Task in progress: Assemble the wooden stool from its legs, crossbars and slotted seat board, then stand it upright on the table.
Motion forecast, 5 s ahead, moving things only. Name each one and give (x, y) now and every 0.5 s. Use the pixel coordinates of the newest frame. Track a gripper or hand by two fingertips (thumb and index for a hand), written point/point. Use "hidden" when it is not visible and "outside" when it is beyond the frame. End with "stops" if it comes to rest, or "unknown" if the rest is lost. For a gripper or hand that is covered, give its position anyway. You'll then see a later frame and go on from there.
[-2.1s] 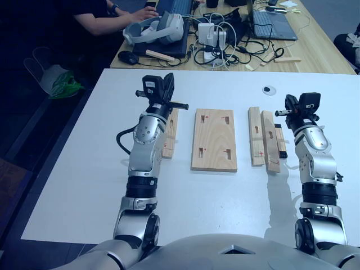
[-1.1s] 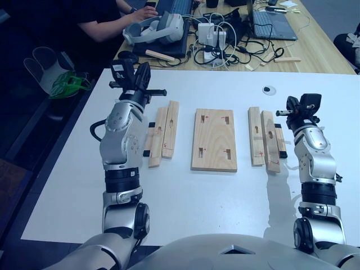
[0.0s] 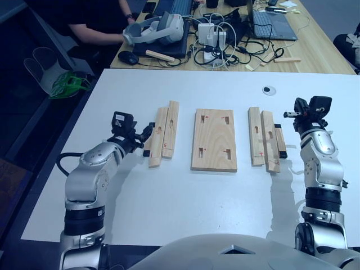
wooden crossbar with black ends: (149, 140) (147, 140) (146, 141) (145, 141) (145, 141) (145, 141) (142, 141) (140, 142) (138, 142) (132, 141) (119, 48)
left gripper: (148, 127)/(152, 125) (144, 134)/(154, 138) (140, 142)/(157, 150) (135, 147)/(158, 159) (126, 146)/(151, 153) (128, 154)/(152, 160) (130, 153)/(148, 156) (131, 152)/(145, 153) (132, 151)/(141, 149) (125, 147)/(135, 146) (110, 63)/(123, 61)
right gripper: (298, 98)/(302, 99) (298, 99)/(302, 99) (298, 99)/(302, 100) (298, 100)/(303, 100) (298, 100)/(303, 101) (298, 101)/(303, 102) (298, 100)/(303, 101) (298, 99)/(303, 100) (298, 98)/(303, 98) (314, 95)/(319, 97) (281, 49)/(289, 48)

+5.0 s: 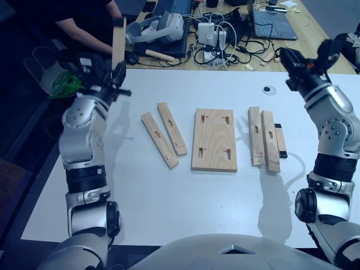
wooden crossbar with black ends: (119, 48) (151, 51) (183, 53) (213, 59) (231, 80) (248, 100) (263, 117) (263, 119) (272, 117) (283, 115) (295, 113)
left gripper: (110, 63)/(123, 61) (140, 61)/(153, 65) (171, 59)/(183, 68) (191, 58)/(204, 70) (175, 64)/(192, 69) (159, 69)/(180, 68) (145, 74)/(171, 68) (144, 75)/(169, 68) (144, 76)/(168, 69) (145, 78)/(169, 71) (146, 79)/(169, 72)
right gripper: (281, 49)/(289, 48) (260, 39)/(269, 37) (239, 30)/(250, 26) (226, 27)/(237, 22) (239, 52)/(249, 48) (253, 78)/(261, 73) (265, 98)/(271, 94) (265, 101)/(271, 97) (275, 100)/(281, 96) (287, 98)/(294, 94) (300, 96)/(307, 92)

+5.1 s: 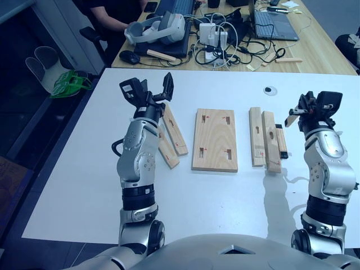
wooden crossbar with black ends: (297, 113) (287, 121) (282, 125) (279, 125) (283, 125) (291, 118) (293, 113) stops
wooden leg marked 2: (271, 141) (271, 141) (269, 142) (268, 143) (274, 143) (281, 135) (283, 130) stops
wooden crossbar with black ends: (281, 141) (281, 141) (281, 141) (281, 141) (284, 142) (291, 140) (295, 140) stops
left gripper: (146, 79)/(169, 73) (145, 80)/(168, 73) (145, 80)/(168, 73) (146, 81)/(169, 73) (147, 82)/(169, 74) (149, 80)/(171, 73) (151, 80)/(173, 73) (151, 81)/(172, 73) (153, 82)/(173, 74) stops
right gripper: (302, 95)/(310, 92) (295, 105)/(303, 102) (291, 109)/(299, 106) (286, 110)/(294, 106) (287, 110)/(295, 106) (295, 104)/(302, 101) (295, 101)/(306, 98) (315, 57)/(333, 56) (301, 71)/(318, 72) (289, 84)/(306, 85) (284, 95)/(299, 95)
hand on the left: outside outside (136, 1)/(141, 7) outside (147, 4)/(153, 13) (147, 4)/(153, 13) (146, 3)/(153, 13) (145, 2)/(153, 12) (147, 4)/(152, 15) (147, 4)/(152, 13) (147, 2)/(152, 10)

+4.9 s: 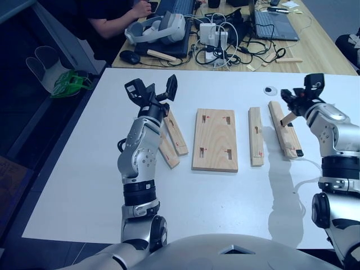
wooden crossbar with black ends: (295, 114) hidden hidden hidden (291, 61) (243, 53) (230, 53) (225, 57) (223, 53) (224, 39) (212, 56)
slotted wooden seat board: (214, 140) (214, 140) (214, 140) (214, 140) (214, 140) (214, 140) (214, 140) (214, 140) (214, 140) (211, 139) (207, 136)
wooden leg marked 2: (283, 130) (291, 129) (291, 129) (278, 103) (264, 76) (221, 77) (211, 79) (206, 81) (199, 71) (193, 53) (180, 59)
left gripper: (154, 84)/(174, 75) (154, 84)/(174, 74) (154, 83)/(174, 74) (157, 74)/(177, 60) (160, 65)/(180, 47) (182, 69)/(196, 52) (185, 73)/(192, 59) (180, 74)/(184, 64) (174, 59)/(178, 49) (167, 36)/(173, 25) (158, 39)/(165, 32)
right gripper: (282, 91)/(299, 90) (291, 115)/(301, 114) (285, 121)/(297, 119) (273, 102)/(284, 94) (262, 82)/(271, 70) (217, 83)/(221, 72) (205, 85)/(207, 74) (200, 89)/(203, 77) (211, 115)/(213, 102) (229, 151)/(229, 141) (228, 147)/(228, 142)

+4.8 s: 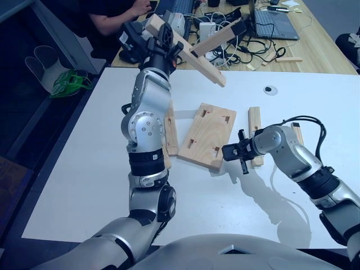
wooden crossbar with black ends: (218, 38) (202, 83) (199, 109) (194, 118) (195, 119) (200, 121) (211, 112) stops
slotted wooden seat board: (207, 137) (206, 136) (206, 136) (206, 136) (206, 135) (207, 132) (214, 122) stops
wooden leg marked 2: (186, 51) (170, 72) (171, 94) (168, 103) (167, 106) (173, 107) (185, 101) stops
left gripper: (161, 34)/(166, 23) (153, 47)/(163, 44) (160, 69)/(170, 70) (157, 77)/(167, 79) (156, 80)/(166, 82) (164, 85)/(174, 87) (174, 81)/(187, 80) (149, 66)/(175, 63) (77, 22)/(114, 20) (104, 75)/(134, 75) (131, 128)/(155, 130)
right gripper: (223, 156)/(223, 148) (234, 135)/(235, 133) (241, 132)/(242, 130) (244, 131)/(246, 128) (245, 130)/(246, 127) (255, 116)/(257, 115) (299, 69)/(304, 70) (297, 80)/(302, 81) stops

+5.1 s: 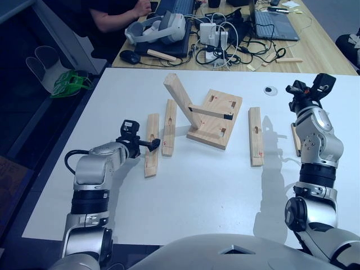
wooden leg marked 1: (152, 145) (144, 146) (134, 136) (149, 102) (184, 56) (212, 20) (216, 19) hidden hidden hidden (265, 110)
left gripper: (137, 139)/(159, 141) (135, 145)/(152, 145) (127, 139)/(140, 138) (140, 102)/(155, 109) (172, 49)/(187, 70) (198, 7)/(214, 38) (202, 3)/(218, 37) outside outside outside (159, 84)/(183, 94)
right gripper: (296, 81)/(301, 82) (297, 81)/(302, 82) (306, 71)/(311, 73) (296, 49)/(303, 50) (269, 22)/(279, 22) (247, 0)/(260, 0) outside outside outside outside (274, 89)/(283, 90)

